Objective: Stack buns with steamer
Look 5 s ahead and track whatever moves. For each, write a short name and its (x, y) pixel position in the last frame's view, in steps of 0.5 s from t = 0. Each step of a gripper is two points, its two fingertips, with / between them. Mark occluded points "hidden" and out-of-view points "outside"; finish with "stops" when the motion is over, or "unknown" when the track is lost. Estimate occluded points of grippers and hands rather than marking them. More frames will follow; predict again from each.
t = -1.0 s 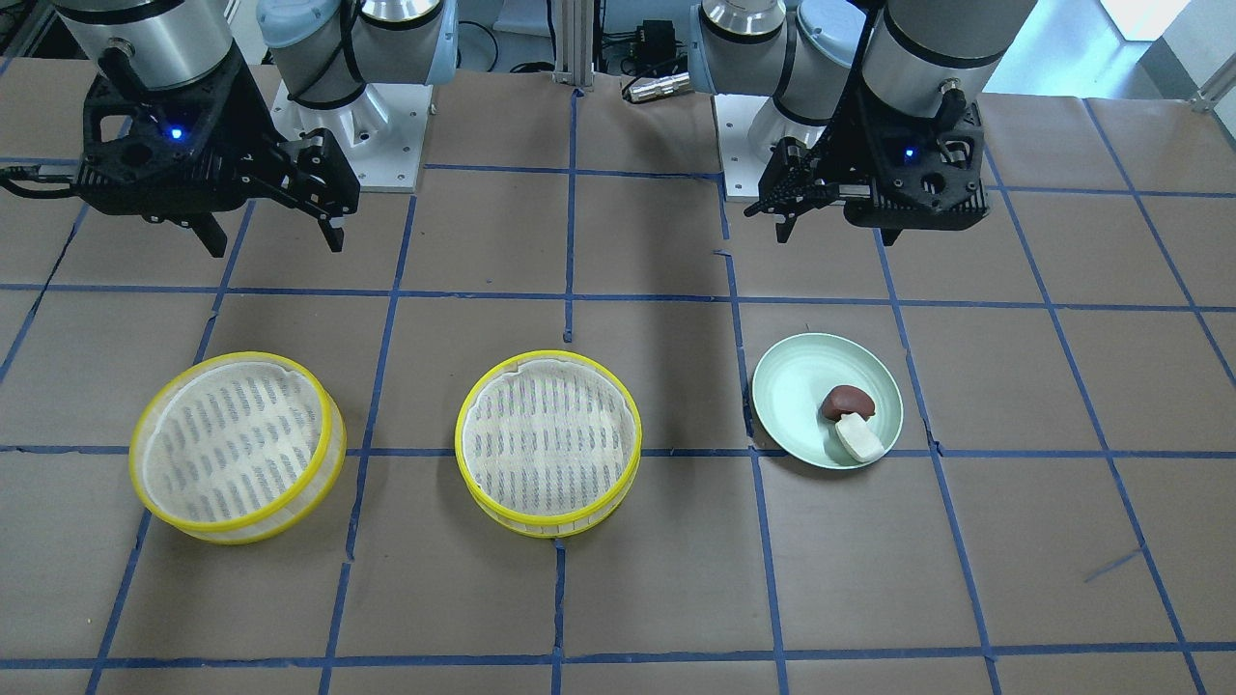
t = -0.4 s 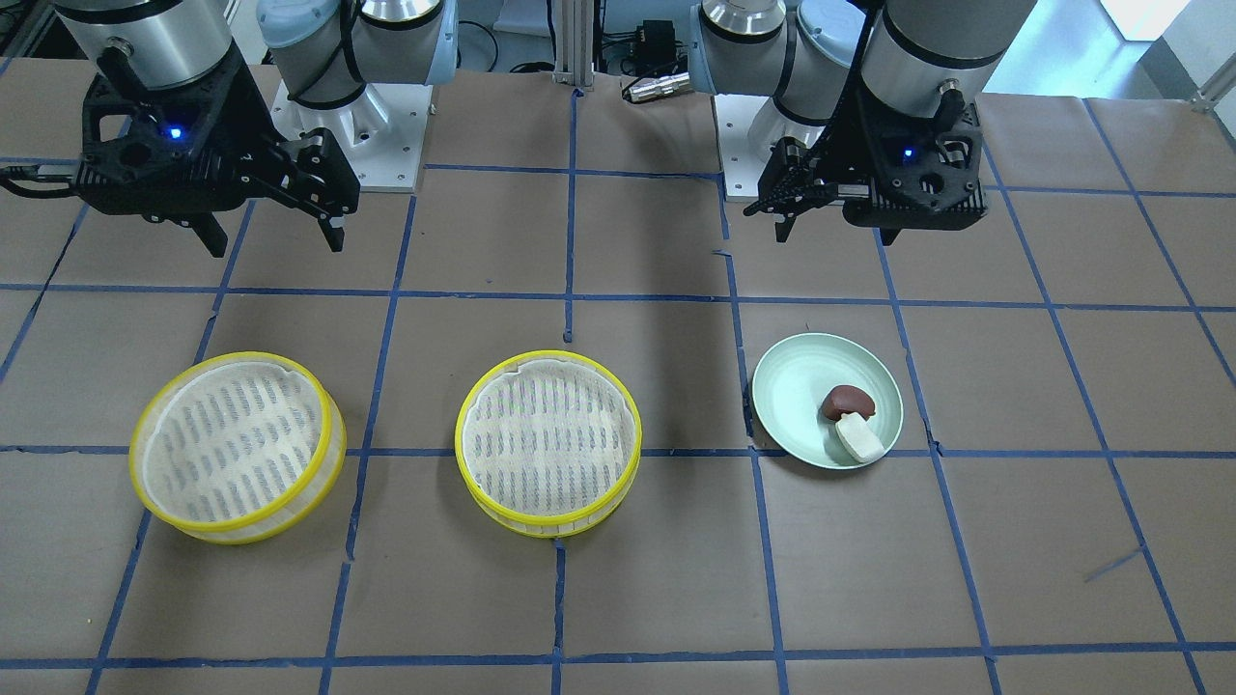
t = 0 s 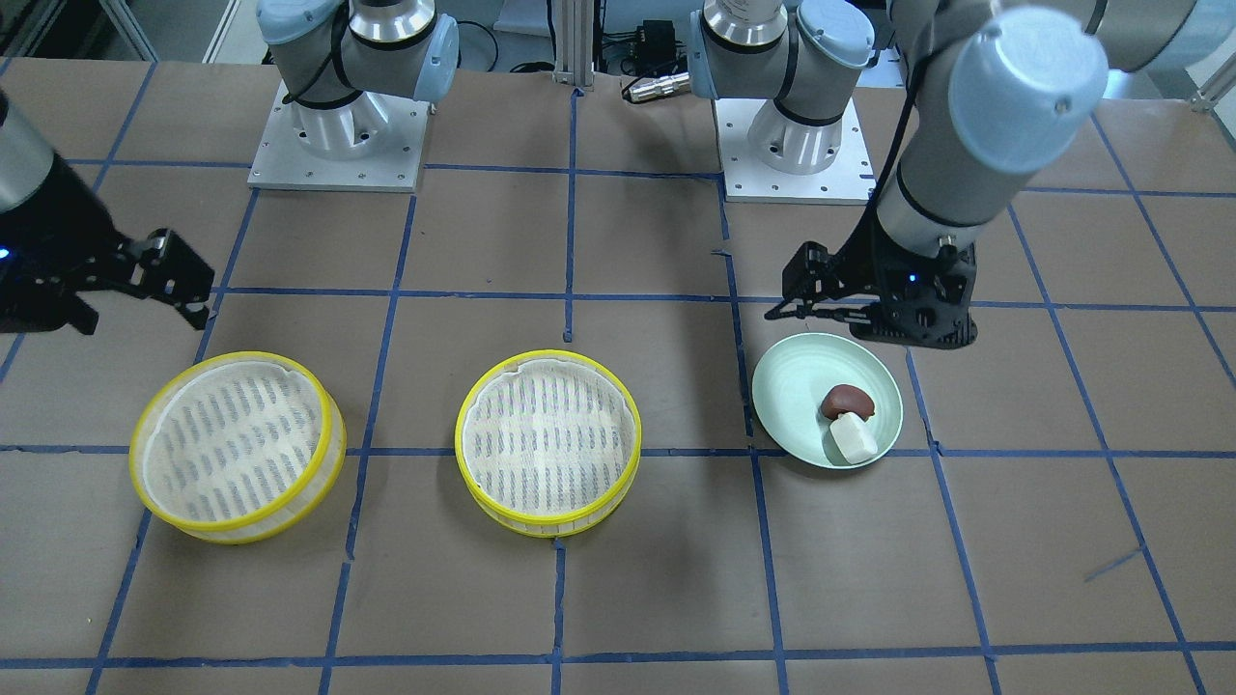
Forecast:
yellow-rimmed steamer tray: (238, 446) (238, 446) (238, 446) (238, 446) (238, 446) (238, 446) (262, 439) (291, 430) (355, 426) (446, 425) (537, 425)
white bun: (857, 438) (857, 438) (858, 443) (859, 448) (760, 450) (587, 450) (570, 437) (579, 422) hidden hidden hidden
robot's left gripper: (887, 314)/(801, 305) (894, 414)/(822, 411) (878, 429)/(823, 428) (856, 439)/(847, 439) (742, 420)/(738, 421) (579, 422)/(570, 423) (607, 421)/(540, 427) (762, 416)/(689, 411) (853, 393)/(786, 381) (864, 407)/(802, 393) (851, 412)/(812, 403)
robot's right gripper: (206, 319)/(103, 323) (142, 396)/(50, 399) (155, 419)/(79, 419) (183, 427)/(117, 427) (183, 429)/(111, 429) (164, 433)/(139, 433) (128, 432)/(121, 432) (151, 413)/(143, 412) (324, 394)/(317, 393) (434, 386)/(427, 384) (452, 390)/(445, 388)

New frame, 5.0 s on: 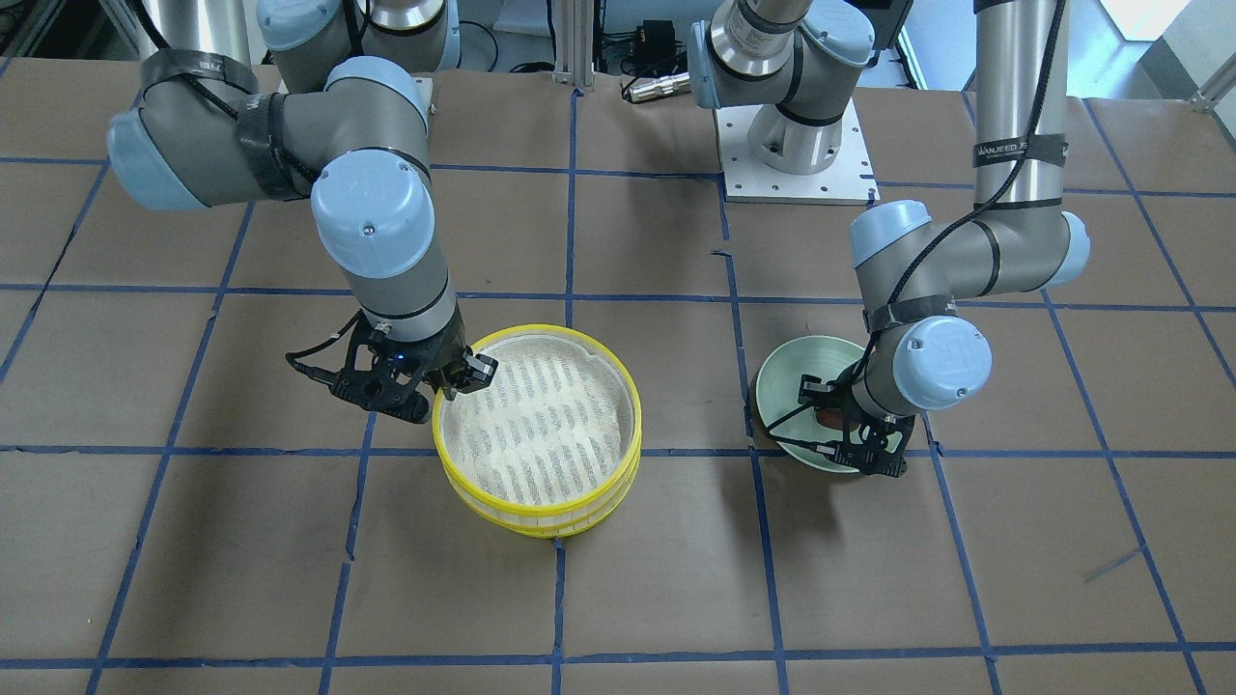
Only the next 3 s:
brown bun: (834, 409) (795, 408) (740, 407) (643, 402) (576, 461) (554, 478) (550, 475)
robot's left gripper: (851, 412)/(812, 403) (844, 410)/(832, 408) (742, 397)/(726, 398) (621, 388)/(605, 392) (629, 382)/(572, 396) (691, 357)/(616, 369) (799, 252)/(708, 258)
robot's right gripper: (452, 390)/(445, 388) (456, 394)/(450, 391) (457, 391)/(451, 389) (461, 389)/(453, 387) (475, 391)/(440, 381) (418, 360)/(337, 346) (346, 231)/(245, 222)

